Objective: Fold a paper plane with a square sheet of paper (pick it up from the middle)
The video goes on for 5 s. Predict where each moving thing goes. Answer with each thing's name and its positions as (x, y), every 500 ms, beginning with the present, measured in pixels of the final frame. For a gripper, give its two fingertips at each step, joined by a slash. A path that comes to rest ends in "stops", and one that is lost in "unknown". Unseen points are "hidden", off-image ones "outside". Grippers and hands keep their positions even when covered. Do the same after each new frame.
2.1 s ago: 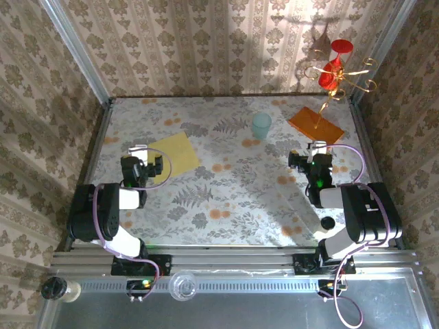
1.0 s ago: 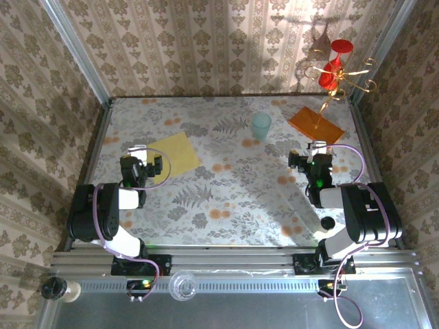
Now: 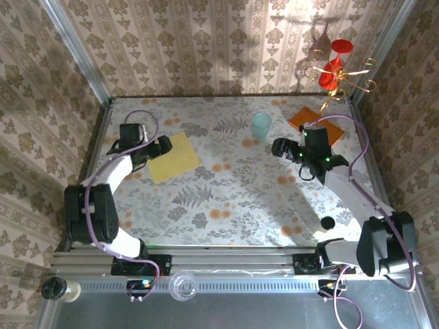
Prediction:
yellow square paper: (171, 156) (171, 156) (185, 164) (209, 178) (213, 181) (221, 183) (225, 184) (225, 184) (225, 184) (224, 183) (221, 182)
robot's left gripper: (149, 153)/(168, 144) (164, 156)/(182, 150) (179, 163)/(195, 159) (212, 185)/(229, 183) (187, 178)/(206, 171) (189, 180)/(210, 176) (204, 179)/(226, 182) (216, 180)/(237, 188) (217, 181)/(237, 189) (217, 182)/(236, 189) (217, 182)/(231, 186)
robot's right gripper: (278, 145)/(299, 151) (256, 151)/(271, 156) (253, 152)/(270, 159) (253, 159)/(265, 164) (225, 170)/(233, 171) (232, 170)/(242, 174) (246, 159)/(265, 171) (268, 162)/(288, 173) stops

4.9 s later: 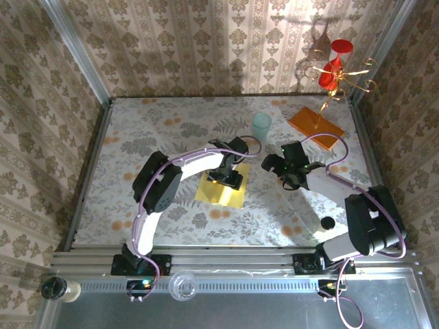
yellow square paper: (223, 182) (215, 180) (234, 170) (235, 181) (232, 188) (232, 188) (232, 188) (231, 188) (233, 188) (234, 190) (236, 191)
robot's left gripper: (217, 182)/(234, 188) (215, 182)/(221, 182) (232, 167)/(237, 165) (230, 183)/(235, 181) (225, 190)/(229, 190) (224, 190)/(229, 189) (213, 188)/(224, 183) (215, 188)/(224, 184) (223, 189)/(230, 186) (220, 183)/(230, 179) (223, 187)/(235, 181)
robot's right gripper: (268, 164)/(287, 175) (267, 164)/(285, 175) (265, 161)/(283, 173) (259, 165)/(272, 172) (239, 176)/(242, 177) (237, 181)/(238, 181) (238, 181)/(239, 182) stops

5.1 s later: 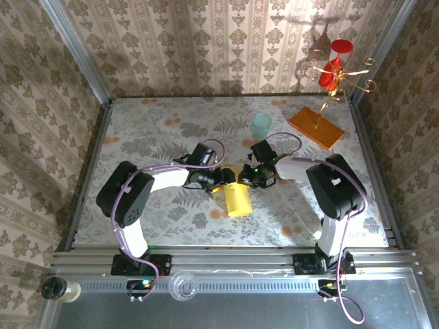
robot's left gripper: (222, 187)/(235, 182) (222, 188)/(233, 185) (225, 195)/(236, 192) (225, 197)/(231, 195) (225, 197)/(232, 196) (225, 197)/(232, 196) (225, 197)/(232, 196) (224, 198)/(232, 197) (224, 198)/(232, 197) (205, 179)/(216, 176) (232, 181)/(234, 180)
robot's right gripper: (240, 182)/(242, 183) (241, 184)/(243, 185) (241, 184)/(243, 185) (241, 182)/(245, 183) (259, 173)/(263, 175) (260, 174)/(264, 177) (255, 178)/(259, 180) (241, 189)/(243, 190) stops

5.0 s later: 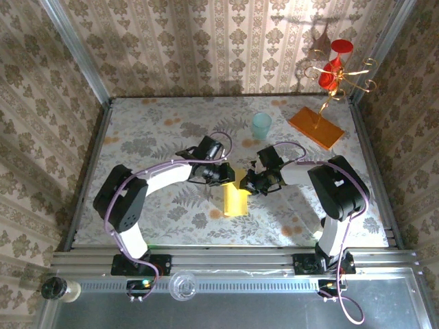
robot's left gripper: (231, 181)/(234, 180) (237, 188)/(237, 188) (234, 193)/(234, 193) (220, 193)/(221, 193) (229, 185)/(229, 185) (224, 185)/(224, 185) (223, 177)/(223, 177) (226, 181)/(227, 181) (209, 169)/(210, 169) (230, 176)/(230, 176) (208, 163)/(208, 163)

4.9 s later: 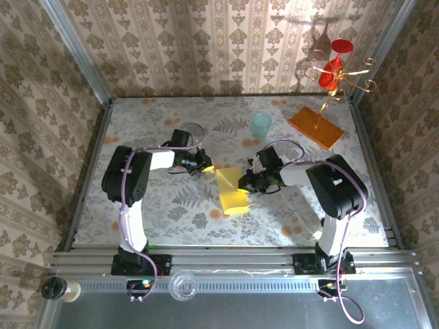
robot's left gripper: (213, 166)/(213, 166) (217, 158)/(217, 157) (230, 187)/(231, 187) (219, 199)/(219, 199) (229, 190)/(229, 190) (221, 203)/(221, 202) (229, 199)/(229, 198) (222, 210)/(222, 209) (212, 196)/(213, 196) (217, 183)/(222, 180) (225, 173)/(229, 170)
robot's right gripper: (241, 190)/(241, 190) (240, 187)/(240, 188) (239, 187)/(240, 187) (240, 187)/(240, 187) (240, 187)/(240, 187) (240, 187)/(240, 187) (240, 187)/(240, 187) (240, 187)/(240, 187) (239, 186)/(239, 186) (239, 171)/(244, 173) (251, 173)/(257, 176)

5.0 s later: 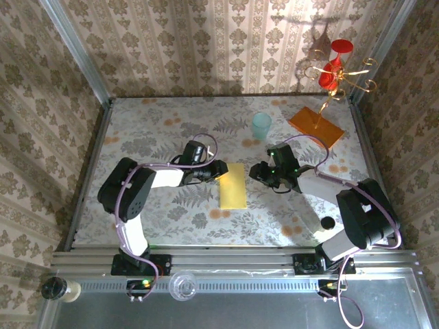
robot's right gripper: (251, 173)/(257, 176) (250, 186)/(256, 189) (250, 192)/(253, 194) (249, 195)/(253, 198) (245, 196)/(249, 198) (243, 199)/(247, 201) (242, 200)/(245, 202) (239, 199)/(242, 201) (237, 196)/(240, 198) (240, 196)/(242, 197) (243, 199)/(243, 200)

